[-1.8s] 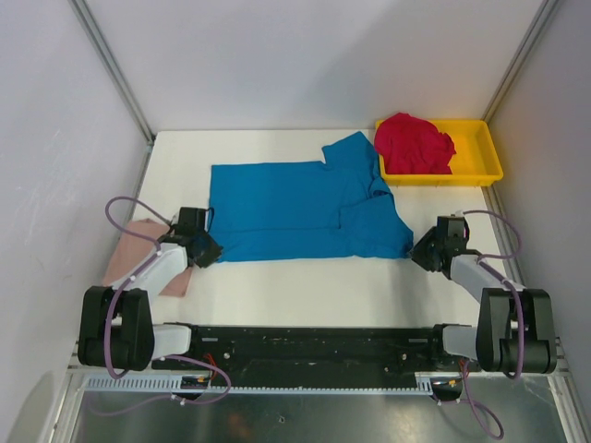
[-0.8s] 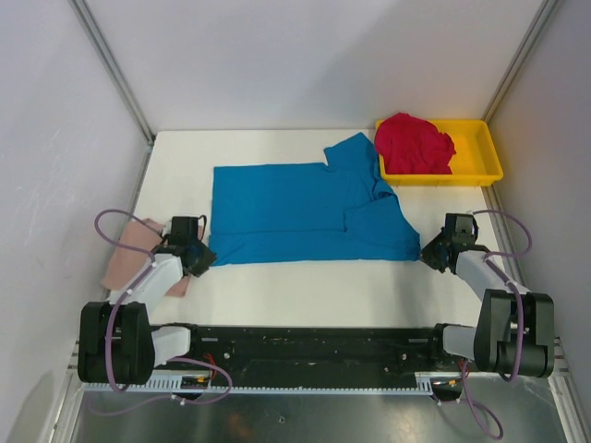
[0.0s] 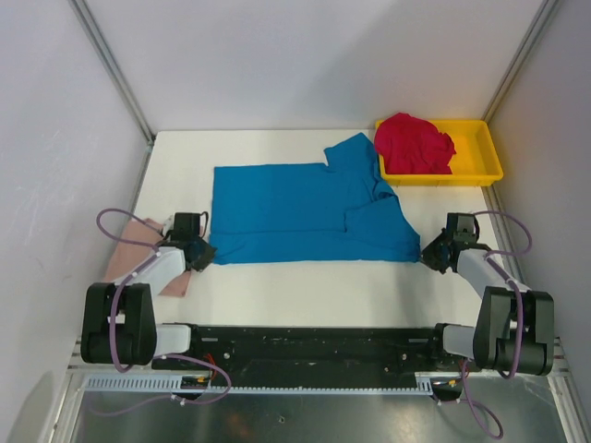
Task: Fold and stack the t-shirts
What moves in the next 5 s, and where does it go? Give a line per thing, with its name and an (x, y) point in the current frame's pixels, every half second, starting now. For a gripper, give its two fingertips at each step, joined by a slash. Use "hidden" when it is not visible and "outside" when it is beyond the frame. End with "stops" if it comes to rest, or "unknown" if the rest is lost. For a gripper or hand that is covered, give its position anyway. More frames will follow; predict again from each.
blue t-shirt: (315, 209) (315, 220) (316, 236) stops
robot's left gripper: (211, 259)/(211, 259) (203, 268)/(203, 268) (200, 287)/(200, 287) (189, 280)/(200, 265) (200, 205)/(214, 195) (221, 193)/(234, 186) (224, 189)/(236, 183) (216, 188)/(226, 184) (213, 186)/(223, 182) (215, 189)/(220, 187) (218, 188)/(218, 188)
robot's right gripper: (421, 259)/(421, 259) (424, 274)/(424, 274) (428, 291)/(428, 291) (424, 263)/(429, 270) (378, 209)/(381, 211) (398, 214)/(400, 215) (398, 210)/(400, 211) (393, 211)/(396, 212) (391, 203)/(394, 204) (388, 196)/(390, 198) (376, 173)/(379, 174)

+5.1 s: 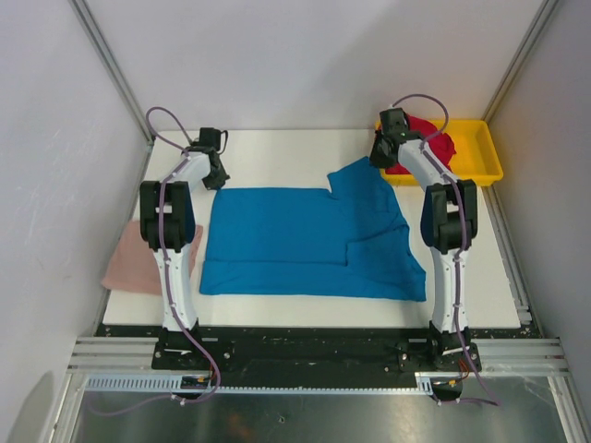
blue t-shirt: (315, 238) (315, 238) (315, 238) (315, 238) (315, 238) (315, 239) (315, 241) (314, 248) (314, 255) stops
robot's left gripper: (218, 188)/(218, 188) (219, 188)/(219, 188) (219, 188)/(219, 188) (219, 188)/(219, 188) (218, 187)/(218, 187) (216, 184)/(216, 184) (212, 196)/(212, 196) (208, 214)/(208, 214) (207, 220)/(207, 220) (209, 233)/(209, 233) (208, 227)/(208, 227)
robot's right gripper: (372, 165)/(376, 166) (362, 160)/(371, 161) (359, 166)/(367, 167) (365, 168)/(365, 168) (367, 165)/(367, 165) (375, 167)/(375, 167) (385, 180)/(385, 180) (392, 220)/(392, 220) (394, 227)/(394, 227) (396, 246)/(396, 246) (398, 246)/(398, 246)

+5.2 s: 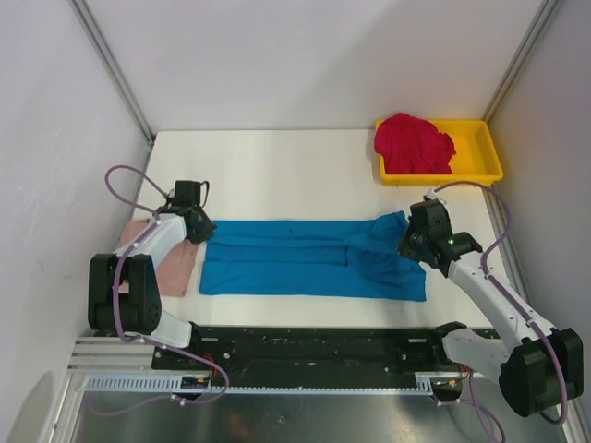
robot's left gripper: (208, 236)/(208, 236) (205, 234)/(205, 234) (199, 247)/(210, 239) (224, 233)/(231, 229) (258, 243)/(263, 241) (259, 243)/(264, 241) (259, 243)/(264, 241) (261, 244)/(266, 242) (263, 243)/(268, 241) (264, 240)/(269, 238) (264, 238)/(270, 237)
robot's right gripper: (399, 250)/(399, 250) (400, 254)/(400, 254) (394, 269)/(403, 273) (371, 246)/(380, 249) (360, 241)/(373, 244) (361, 250)/(361, 250) (353, 260)/(353, 260) (346, 272)/(356, 273) (370, 256)/(375, 257) (371, 280)/(374, 281) (383, 272)/(386, 274)

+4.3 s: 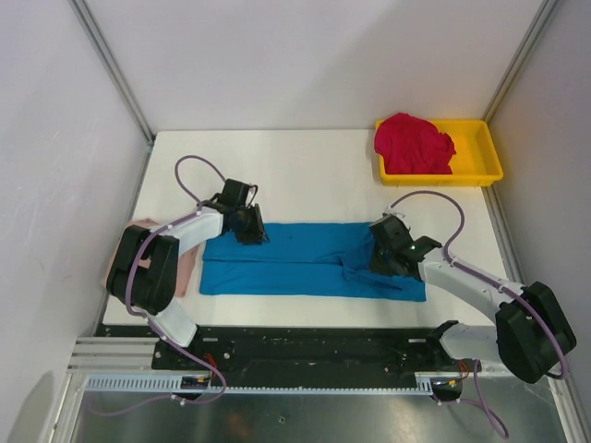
robot's right gripper: (370, 268)/(373, 269) (377, 280)/(380, 281) (389, 287)/(392, 288) (395, 256)/(399, 258) (413, 210)/(420, 214) (405, 213)/(413, 217) (405, 219)/(406, 219) (418, 219)/(418, 219) (418, 223)/(420, 225) (412, 226)/(419, 230) (422, 210)/(434, 220)

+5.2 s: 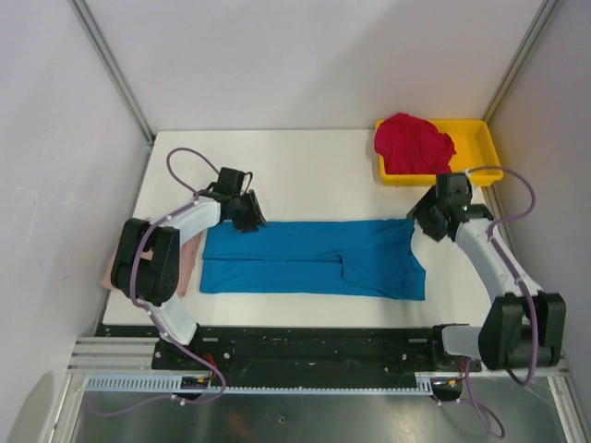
blue t-shirt: (315, 258) (315, 258) (315, 258) (320, 258) (325, 258) (326, 258) (326, 257) (319, 254) (302, 251) (285, 247) (290, 236)
robot's left gripper: (259, 229)/(267, 225) (260, 226)/(269, 223) (264, 231)/(272, 229) (270, 242)/(279, 242) (271, 257)/(280, 259) (272, 260)/(283, 264) (267, 258)/(278, 261) (264, 276)/(274, 280) (274, 291)/(284, 294) (282, 284)/(292, 288) (294, 256)/(306, 258)
robot's right gripper: (410, 218)/(424, 230) (388, 275)/(404, 293) (391, 278)/(403, 295) (421, 271)/(428, 286) (428, 264)/(438, 281) (400, 245)/(413, 260) (392, 244)/(405, 256) (387, 238)/(400, 249) (359, 220)/(373, 228) (315, 193)/(330, 194) (334, 169)/(351, 170)

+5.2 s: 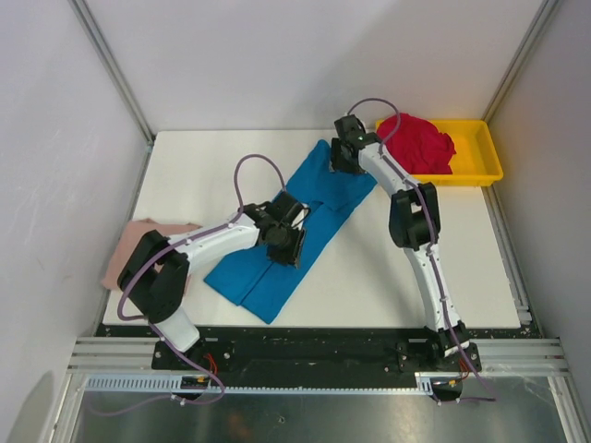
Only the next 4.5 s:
blue t-shirt: (294, 231) (293, 231) (290, 226) (302, 222) (307, 220) stops
robot's left gripper: (289, 265)/(298, 267) (279, 283)/(285, 285) (281, 291)/(287, 292) (327, 280)/(333, 281) (332, 275)/(339, 275) (325, 293)/(330, 293) (321, 299)/(326, 300) (331, 290)/(336, 291) (307, 271)/(313, 271) (280, 282)/(288, 281)
robot's right gripper: (337, 172)/(355, 174) (362, 197)/(371, 199) (354, 182)/(361, 183) (345, 167)/(357, 168) (358, 159)/(371, 162) (354, 172)/(364, 174) (354, 166)/(363, 169) (358, 163)/(368, 167) (360, 199)/(369, 203) (349, 280)/(357, 283)

